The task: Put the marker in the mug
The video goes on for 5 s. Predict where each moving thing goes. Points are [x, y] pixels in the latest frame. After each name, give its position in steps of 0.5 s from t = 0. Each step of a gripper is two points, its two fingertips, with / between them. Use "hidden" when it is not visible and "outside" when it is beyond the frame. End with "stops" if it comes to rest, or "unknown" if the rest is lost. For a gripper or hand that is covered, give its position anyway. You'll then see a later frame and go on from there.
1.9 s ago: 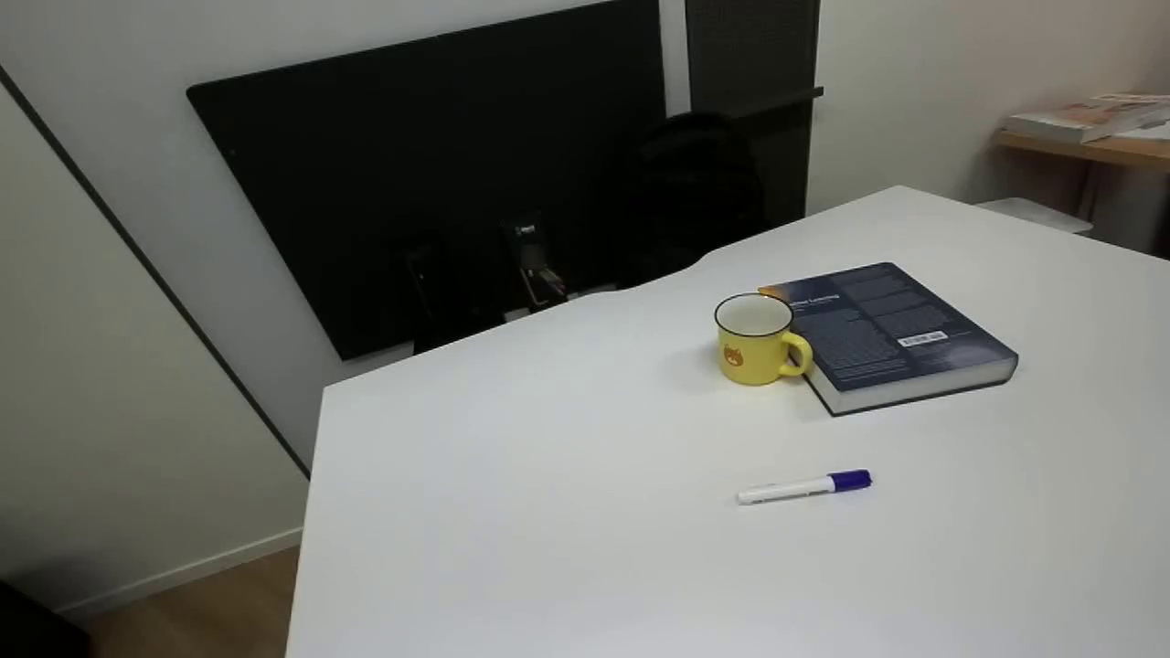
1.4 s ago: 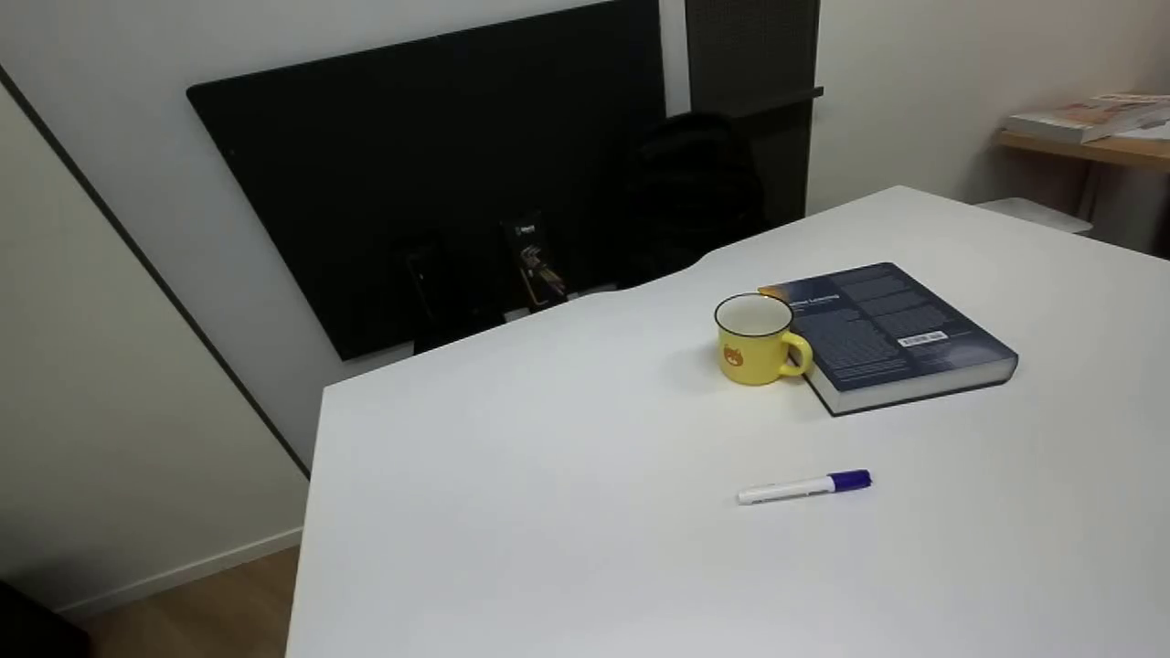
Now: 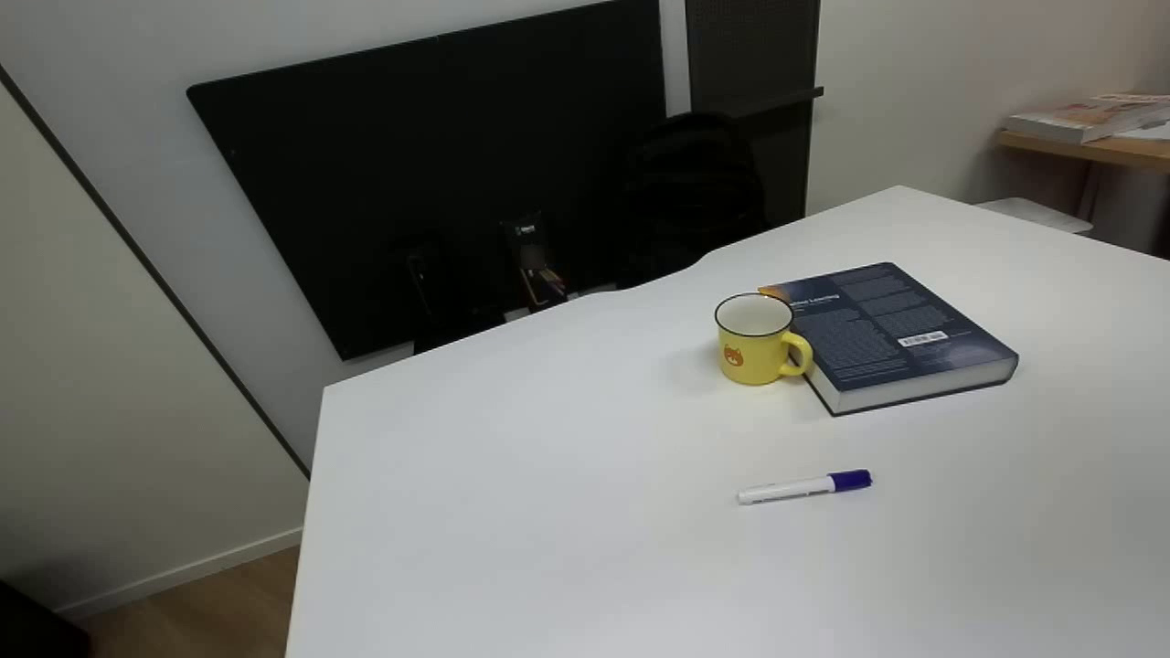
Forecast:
gripper: outside outside [1164, 181]/outside [983, 243]/[1071, 316] [854, 299]/[911, 362] [799, 372]/[853, 436] [792, 424]/[847, 493] [790, 425]/[845, 493] [799, 417]/[848, 483] [786, 427]/[824, 490] [754, 460]/[783, 527]

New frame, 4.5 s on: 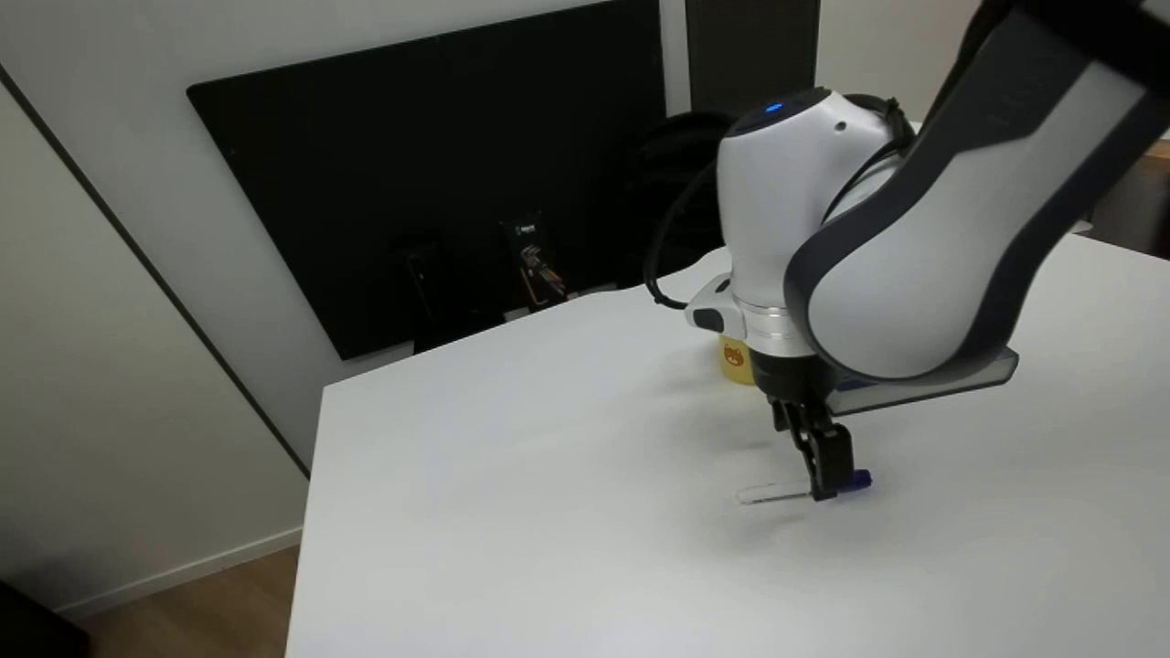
white marker with blue cap: [804, 488] [804, 488] [804, 488] [808, 482] [832, 464] [847, 422] [824, 353] [780, 282] [745, 253] [722, 258] [728, 271]
gripper: [785, 429]/[821, 492] [751, 461]/[780, 528] [732, 475]/[752, 531] [736, 482]/[742, 501] [763, 467]/[766, 479] [781, 422]/[784, 433] [755, 364]/[759, 373] [719, 290]/[724, 299] [685, 227]/[688, 236] [667, 234]/[668, 244] [678, 239]/[677, 249]

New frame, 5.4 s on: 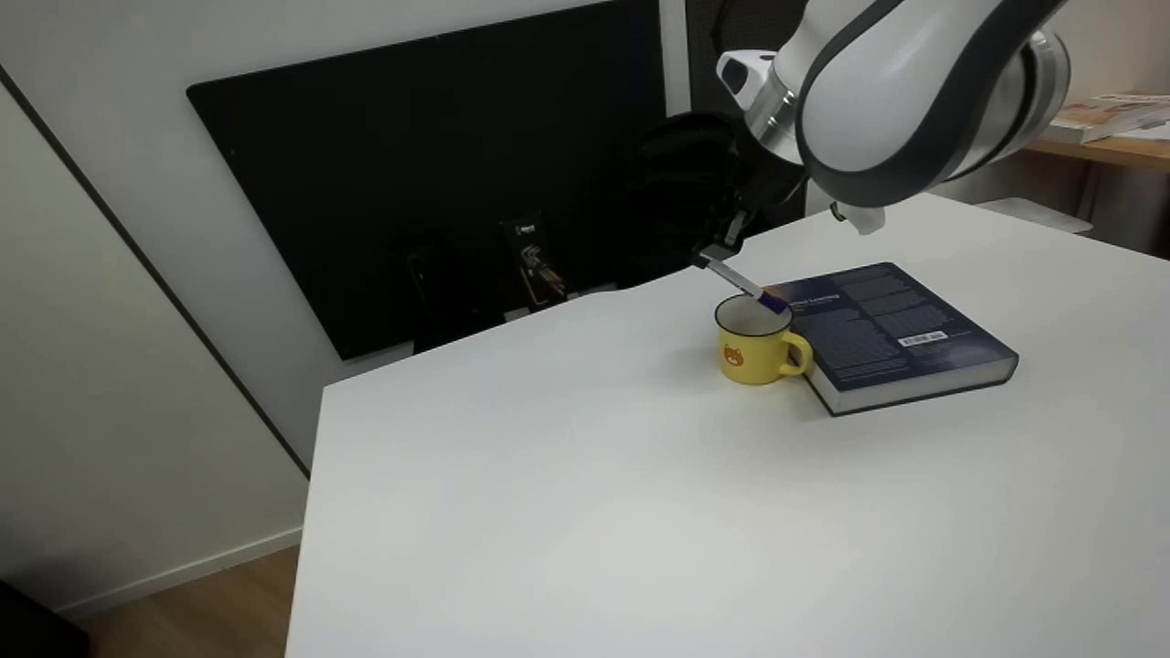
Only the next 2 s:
white marker with blue cap: [744, 285] [730, 315] [739, 322] [744, 327] [750, 333]
gripper: [700, 252]/[698, 262] [690, 282]/[687, 291] [702, 290]/[699, 299] [714, 303]/[707, 335] [712, 275]/[706, 328]

